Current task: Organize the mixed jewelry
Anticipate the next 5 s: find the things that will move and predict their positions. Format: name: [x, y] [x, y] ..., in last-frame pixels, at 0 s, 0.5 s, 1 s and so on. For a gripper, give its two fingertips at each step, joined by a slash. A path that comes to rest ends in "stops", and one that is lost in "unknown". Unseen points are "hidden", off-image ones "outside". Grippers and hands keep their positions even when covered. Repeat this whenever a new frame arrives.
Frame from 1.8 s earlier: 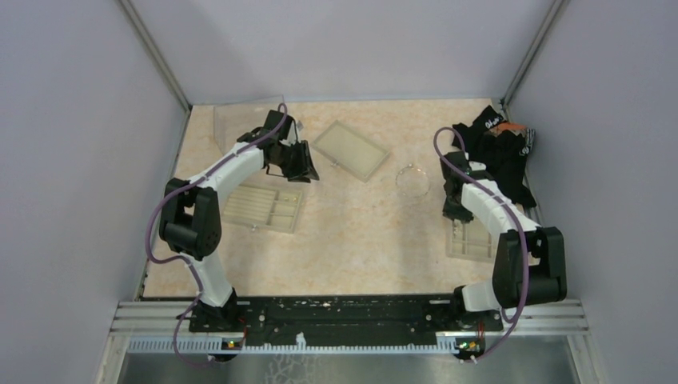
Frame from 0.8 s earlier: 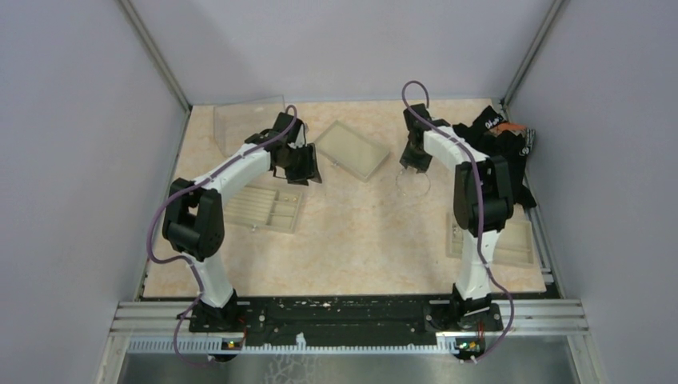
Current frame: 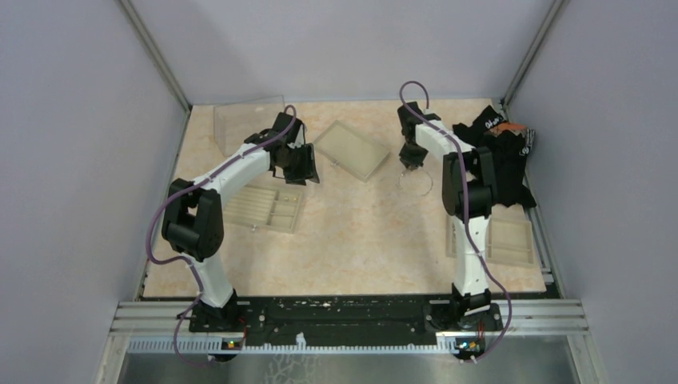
thin beaded necklace: [416, 181] [417, 182] [408, 150] [373, 150] [363, 153] [356, 154] stops
robot's left gripper: [306, 183]/[319, 181] [306, 184]/[319, 181] [306, 183]/[318, 181] [300, 184]/[313, 182] [296, 187]/[309, 185] [293, 188]/[307, 187] [293, 182]/[309, 180] [303, 167]/[322, 164] [321, 168]/[342, 166] [264, 114]/[286, 102] [206, 91]/[225, 75]
robot's right gripper: [410, 168]/[412, 169] [411, 166]/[414, 167] [397, 135]/[400, 136] [365, 132]/[368, 133] [352, 138]/[355, 138] [345, 142]/[347, 143] [342, 126]/[358, 129] [458, 149]/[477, 160] [460, 218]/[475, 230] [453, 210]/[468, 223] [445, 209]/[460, 221]

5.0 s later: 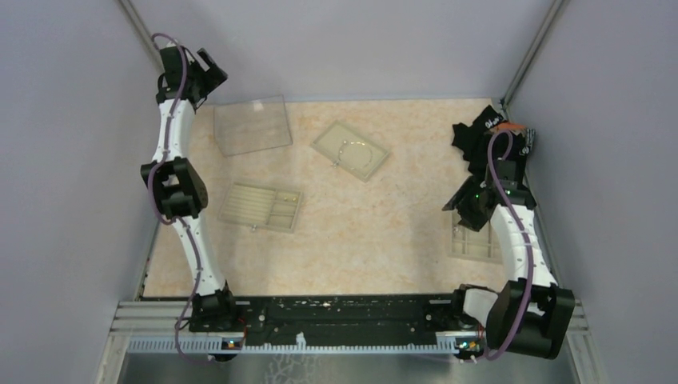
clear acrylic box: [253, 125] [253, 125] [266, 139] [286, 159] [294, 167] stops
beige tray with ring slots: [262, 207] [262, 207] [262, 207] [266, 222] [267, 229] stops
beige compartment tray: [489, 239] [489, 239] [489, 239] [489, 239] [489, 239] [488, 239] [468, 241] [430, 223] [416, 214] stops
robot's left gripper: [206, 91]/[225, 75] [210, 109]/[229, 96] [219, 133]/[238, 119] [245, 150]/[265, 137] [246, 139]/[271, 128] [297, 139]/[323, 134] [318, 149]/[344, 147] [318, 150]/[344, 150] [313, 152]/[339, 152] [319, 145]/[344, 144] [319, 148]/[344, 148]
robot's right gripper: [445, 209]/[459, 221] [440, 208]/[454, 220] [439, 205]/[452, 216] [439, 203]/[453, 214] [452, 213]/[464, 219] [447, 219]/[452, 222] [442, 218]/[442, 218] [408, 188]/[409, 189] [415, 165]/[427, 170] [427, 203]/[440, 203] [435, 205]/[445, 205]

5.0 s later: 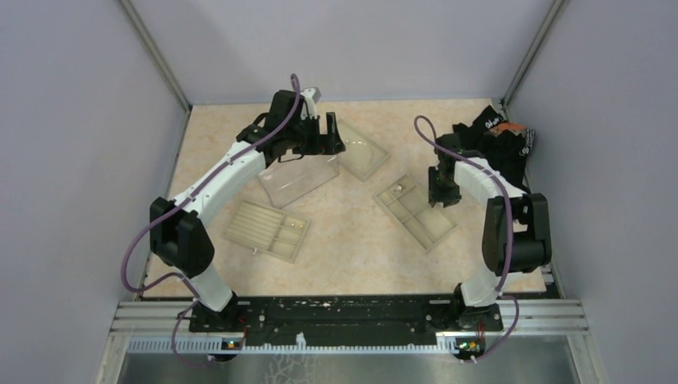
thin beaded necklace: [356, 155] [356, 155] [356, 155] [356, 155] [360, 153] [366, 151] [366, 151] [367, 143] [368, 132] stops
plain beige drawer tray: [353, 151] [353, 151] [353, 151] [353, 151] [357, 149] [361, 146] [362, 145] [361, 140] [361, 130] stops
clear acrylic box: [295, 168] [295, 168] [295, 168] [295, 168] [301, 168] [309, 169] [307, 167] [307, 167] [307, 167] [322, 171] [323, 173]
beige compartment tray: [416, 214] [416, 208] [403, 206] [375, 206] [364, 205] [361, 205] [365, 206] [369, 189] [374, 193] [385, 202] [371, 202]
robot's left gripper: [319, 148]/[344, 148] [308, 146]/[333, 142] [238, 137]/[260, 123] [246, 170]/[268, 155] [253, 183]/[274, 168] [275, 183]/[298, 171] [274, 145]/[298, 135] [274, 149]/[298, 141] [261, 166]/[284, 155] [290, 191]/[312, 182] [292, 169]/[314, 160]
robot's right gripper: [435, 205]/[444, 206] [439, 214]/[441, 214] [435, 223]/[435, 223] [395, 213]/[395, 213] [389, 218]/[389, 218] [385, 219]/[386, 219] [388, 220]/[389, 220] [389, 205]/[390, 206] [393, 206]/[393, 206] [405, 218]/[406, 218] [392, 216]/[393, 217]

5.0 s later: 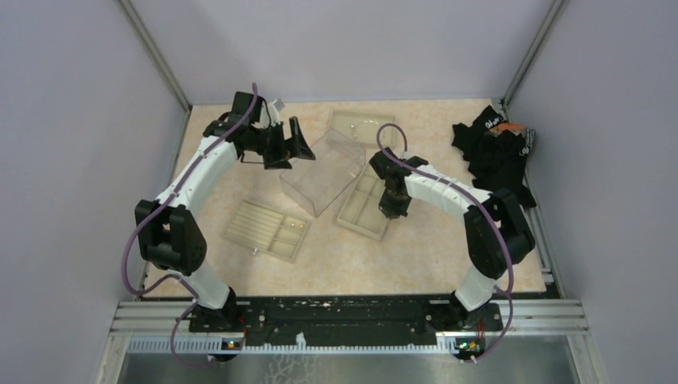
beige compartment tray: [370, 202] [364, 198] [361, 200] [354, 207] [353, 203] [354, 199] stops
robot's left gripper: [291, 166]/[313, 157] [283, 159]/[303, 146] [287, 169]/[306, 156] [290, 173]/[309, 159] [292, 178]/[310, 165] stops
robot's right gripper: [391, 216]/[391, 216] [383, 216]/[383, 216] [379, 218]/[379, 218] [372, 223]/[373, 223] [372, 219]/[373, 219] [376, 210]/[376, 210] [377, 216]/[378, 216] [377, 212]/[378, 212] stops

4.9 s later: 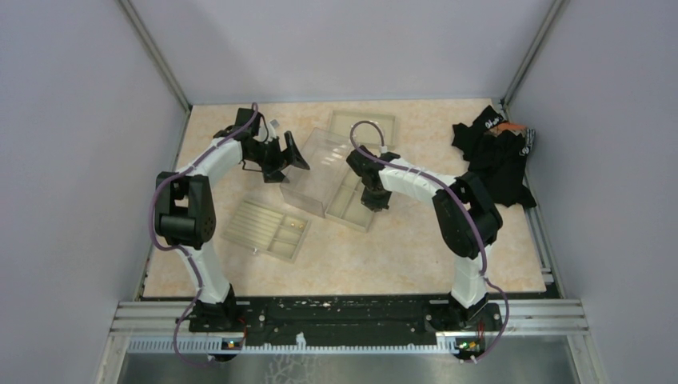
robot's left gripper: [290, 180]/[309, 168] [290, 180]/[309, 168] [291, 180]/[310, 168] [293, 182]/[312, 170] [295, 184]/[314, 172] [296, 184]/[316, 173] [296, 184]/[316, 173] [297, 185]/[316, 174] [299, 186]/[318, 175] [300, 185]/[319, 175] [303, 172]/[322, 162]
robot's right gripper: [375, 209]/[375, 209] [375, 208]/[375, 208] [375, 206]/[376, 206] [376, 208]/[376, 208] [377, 215]/[378, 215] [374, 215]/[374, 216] [374, 216]/[375, 216] [377, 216]/[378, 216] [365, 209]/[366, 209] [363, 200]/[371, 203] [367, 210]/[368, 210]

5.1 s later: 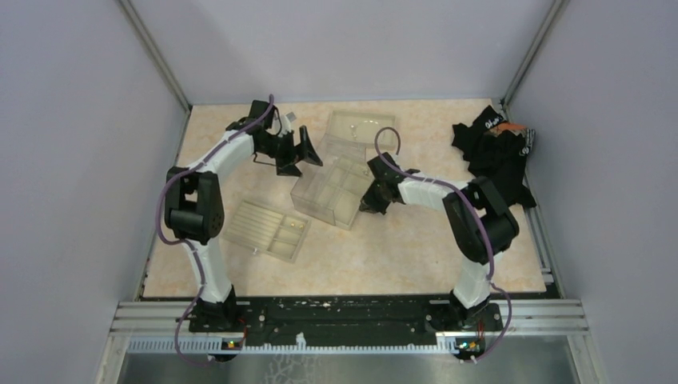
thin beaded necklace: [368, 132] [368, 132] [368, 132] [368, 132] [373, 132] [404, 184] [411, 207] [411, 207] [407, 208] [404, 206] [406, 202]
plain beige drawer tray: [361, 129] [361, 129] [361, 129] [361, 129] [376, 132] [407, 189] [414, 213] [414, 213] [411, 213] [411, 208] [415, 202]
clear acrylic box: [328, 179] [327, 177] [327, 177] [327, 177] [327, 177] [326, 187] [327, 195] stops
beige compartment tray: [340, 192] [327, 185] [327, 185] [327, 185] [327, 185] [327, 195] [328, 203] stops
robot's left gripper: [303, 174]/[322, 164] [304, 175]/[323, 165] [296, 154]/[318, 145] [287, 157]/[310, 147] [285, 167]/[308, 157] [296, 170]/[317, 161] [298, 169]/[318, 161] [297, 168]/[318, 160] [298, 170]/[319, 162] [298, 172]/[319, 163] [299, 165]/[320, 156]
robot's right gripper: [362, 208]/[362, 208] [348, 193]/[348, 193] [401, 149]/[412, 156] [391, 130]/[404, 136] [407, 148]/[408, 148] [440, 214]/[441, 215] [443, 215]/[457, 225] [440, 235]/[452, 247] [443, 237]/[444, 237] [452, 209]/[453, 209] [450, 184]/[468, 188]

